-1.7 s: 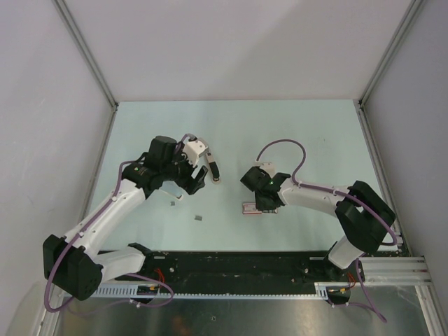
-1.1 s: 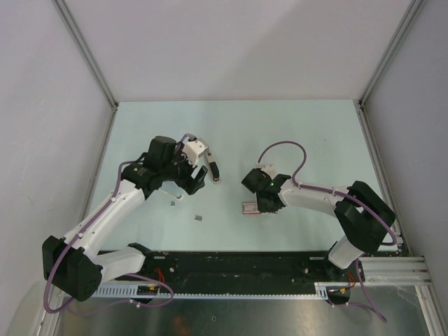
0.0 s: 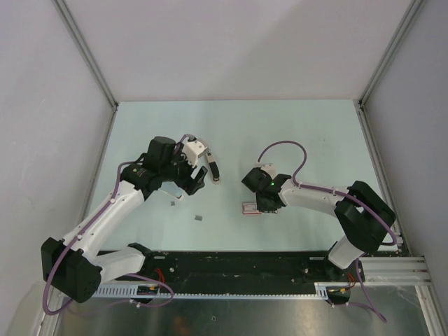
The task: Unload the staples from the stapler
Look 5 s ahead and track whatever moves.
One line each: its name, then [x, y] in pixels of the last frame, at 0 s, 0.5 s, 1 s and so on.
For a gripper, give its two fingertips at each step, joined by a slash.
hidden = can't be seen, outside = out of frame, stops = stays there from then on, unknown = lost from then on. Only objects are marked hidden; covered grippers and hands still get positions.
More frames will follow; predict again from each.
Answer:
robot's left gripper: [190, 169]/[204, 184] [190, 169]/[204, 184] [190, 169]/[204, 184] [190, 169]/[204, 185] [191, 171]/[205, 187] [197, 183]/[207, 200] [204, 190]/[212, 207] [208, 190]/[215, 207] [218, 194]/[223, 211] [221, 194]/[226, 212] [206, 193]/[210, 216]
robot's right gripper: [265, 208]/[267, 208] [265, 208]/[267, 208] [264, 209]/[267, 209] [260, 207]/[268, 207] [265, 199]/[269, 199] [281, 207]/[282, 207] [277, 207]/[277, 207] [276, 206]/[276, 206] [272, 207]/[273, 207] [272, 205]/[273, 205] [273, 199]/[275, 200]

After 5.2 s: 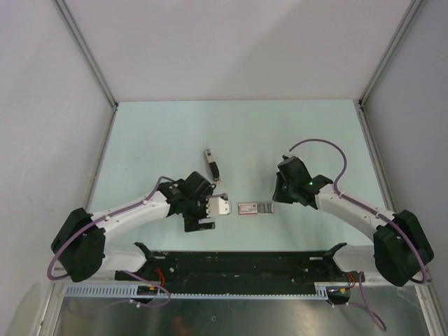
small grey staple strip: hidden hidden hidden hidden hidden hidden [229, 141] [230, 144] [230, 144] [229, 146] [228, 150]
robot's left gripper: [198, 204]/[199, 227] [197, 206]/[197, 228] [202, 206]/[201, 221] [201, 212]/[201, 216] [212, 201]/[212, 201] [221, 134]/[221, 134] [229, 138]/[229, 138] [229, 145]/[229, 145] stops
robot's right gripper: [274, 198]/[275, 198] [274, 197]/[276, 197] [274, 197]/[275, 197] [274, 197]/[275, 197] [270, 191]/[272, 191] [248, 169]/[253, 168] [235, 155]/[239, 151] [228, 151]/[231, 147] [226, 151]/[228, 148] [227, 150]/[228, 149] [227, 152]/[228, 152]

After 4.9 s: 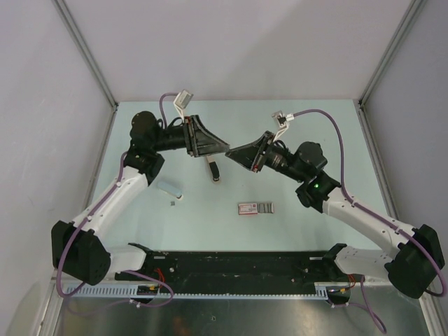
small grey staple strip: [228, 150] hidden hidden hidden hidden hidden hidden hidden hidden [268, 208] [268, 208]
robot's left gripper: [229, 145]/[229, 147] [207, 140]/[217, 145] [198, 167]/[209, 176] [201, 171]/[212, 181] [202, 172]/[212, 182] [202, 172]/[212, 182] [202, 172]/[212, 182] [202, 172]/[213, 182] [203, 172]/[214, 183] [212, 180]/[220, 192] [223, 195]/[228, 208]
robot's right gripper: [227, 152]/[228, 151] [248, 179]/[250, 179] [264, 205]/[266, 205] [266, 207]/[268, 207] [267, 208]/[269, 208] [268, 209]/[270, 209] [268, 209]/[270, 209] [267, 210]/[270, 209] [265, 210]/[270, 210] [274, 194]/[279, 195] [277, 210]/[280, 211]

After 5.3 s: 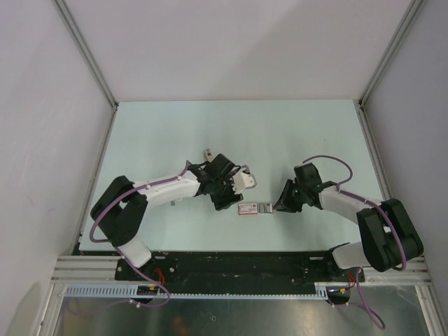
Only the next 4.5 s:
red and white staple box with sliding tray: [255, 208] [255, 208] [255, 208] [255, 208] [255, 208] [253, 209] [249, 210] [245, 211] stops
robot's left gripper: [224, 194]/[228, 207] [225, 195]/[229, 208] [227, 195]/[230, 208] [227, 195]/[230, 208] [229, 194]/[232, 207] [232, 193]/[235, 206] [233, 194]/[236, 207] [232, 194]/[235, 206] [232, 190]/[235, 205] [181, 140]/[200, 161]
robot's right gripper: [274, 207]/[277, 208] [274, 205]/[276, 207] [275, 204]/[277, 205] [274, 204]/[277, 206] [274, 204]/[276, 206] [270, 204]/[270, 205] [261, 207]/[261, 207] [254, 208]/[254, 208] [255, 203]/[263, 209] [254, 175]/[272, 181]

